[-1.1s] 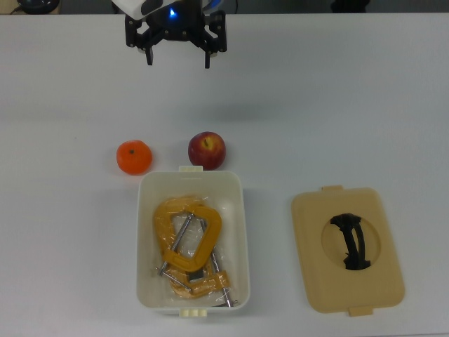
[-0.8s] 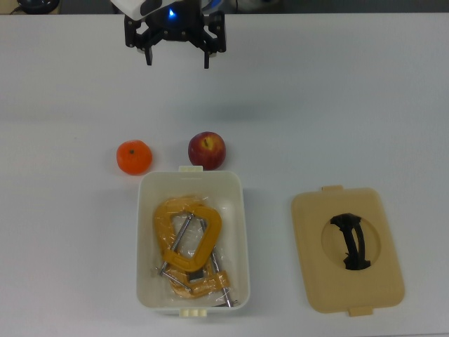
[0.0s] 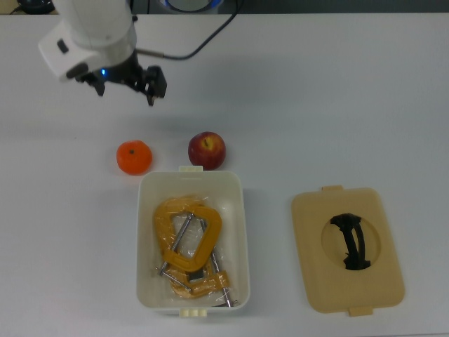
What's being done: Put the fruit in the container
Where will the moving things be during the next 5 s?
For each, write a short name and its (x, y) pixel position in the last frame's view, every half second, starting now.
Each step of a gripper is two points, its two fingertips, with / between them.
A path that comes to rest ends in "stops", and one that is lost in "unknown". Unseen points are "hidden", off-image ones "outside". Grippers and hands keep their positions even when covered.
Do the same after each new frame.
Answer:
orange: (134, 157) (134, 157) (133, 157) (123, 154) (121, 160) (169, 208) (226, 258) (227, 252) stops
red apple: (207, 151) (207, 151) (207, 151) (207, 151) (207, 151) (207, 151) (207, 151) (207, 151) (207, 151) (204, 152) (197, 149)
gripper: (104, 94)/(150, 103) (109, 140)/(150, 147) (112, 149)/(151, 156) (105, 150)/(138, 157) (103, 146)/(142, 153) (139, 197)/(187, 199) (141, 182)/(195, 186) (154, 128)/(204, 123) (186, 140)/(226, 127) (183, 155)/(221, 142) (184, 154)/(217, 143)

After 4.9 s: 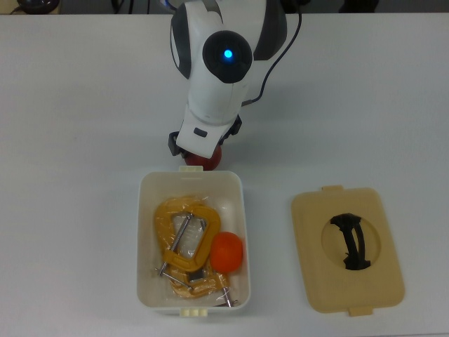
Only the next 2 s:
red apple: (203, 152) (176, 136) (167, 183) (180, 219) (186, 234)
gripper: (185, 155)/(218, 144) (155, 134)/(196, 127) (142, 170)/(191, 172) (141, 180)/(195, 186) (133, 101)/(184, 113)

